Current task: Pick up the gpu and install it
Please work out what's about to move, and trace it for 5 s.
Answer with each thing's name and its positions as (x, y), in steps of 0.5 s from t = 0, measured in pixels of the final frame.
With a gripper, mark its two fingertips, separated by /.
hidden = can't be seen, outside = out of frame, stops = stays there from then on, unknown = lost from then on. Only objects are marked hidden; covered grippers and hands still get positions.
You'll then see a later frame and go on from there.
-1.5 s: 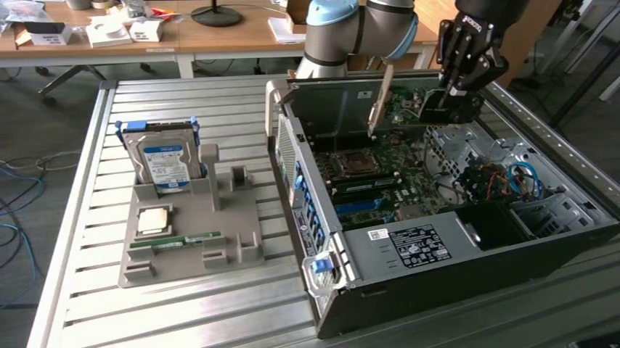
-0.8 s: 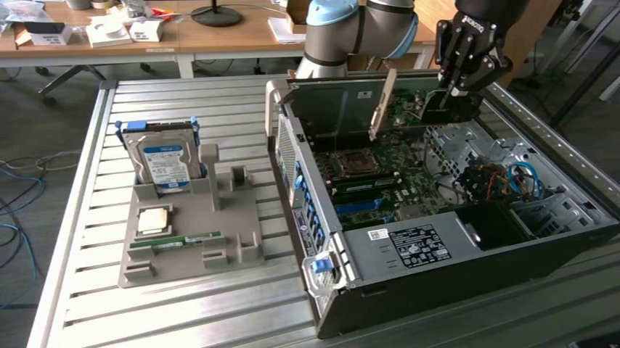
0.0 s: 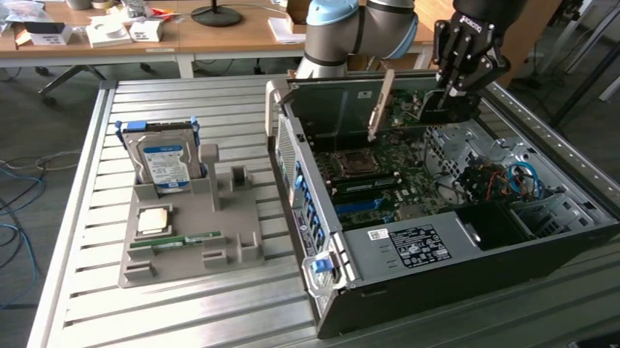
green graphics card with black fan: (425, 106) (421, 106) (417, 107) (413, 107) (412, 107) (411, 109) (410, 111) (409, 113) (408, 115) stops
black two-finger gripper: (443, 106)/(440, 101) (439, 107)/(436, 101) (434, 107)/(431, 102) (430, 107)/(427, 102) (429, 107)/(426, 102) (428, 109)/(426, 103) (427, 111)/(424, 105) (426, 113)/(423, 107) (425, 115)/(423, 110) stops

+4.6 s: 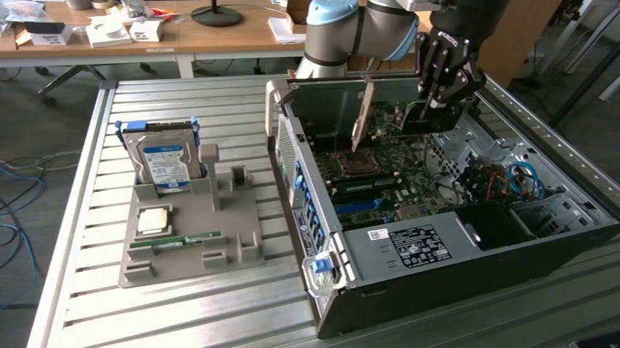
green graphics card with black fan: (407, 118) (406, 119) (405, 121) (404, 124) (403, 127) (401, 130) (400, 132) (398, 135) (397, 138) stops
black two-finger gripper: (424, 118)/(421, 112) (423, 120)/(420, 114) (422, 122)/(419, 116) (421, 125)/(418, 119) (419, 128)/(417, 122) (418, 130)/(415, 125) (417, 133)/(414, 128) (415, 136)/(412, 130) (413, 139)/(410, 133) stops

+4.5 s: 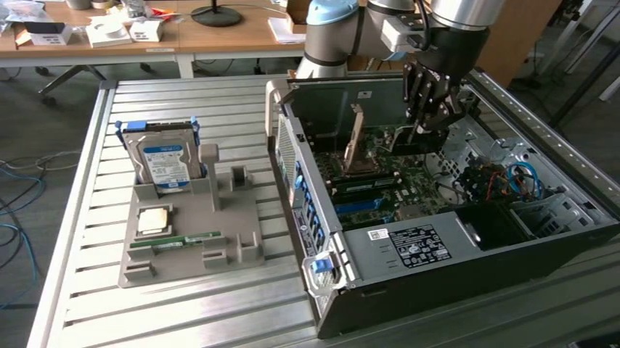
green graphics card with black fan: (395, 140) (395, 141) (394, 143) (393, 144) (392, 144) (391, 145) (390, 145) (390, 146) (390, 149) (390, 152) (391, 155)
black two-finger gripper: (412, 141)/(409, 135) (411, 142)/(408, 137) (410, 144)/(408, 138) (410, 145)/(407, 139) (409, 145)/(406, 140) (408, 146)/(405, 140) (407, 146)/(404, 140) (406, 147)/(403, 141) (406, 150)/(403, 144) (407, 153)/(404, 147) (407, 156)/(404, 150)

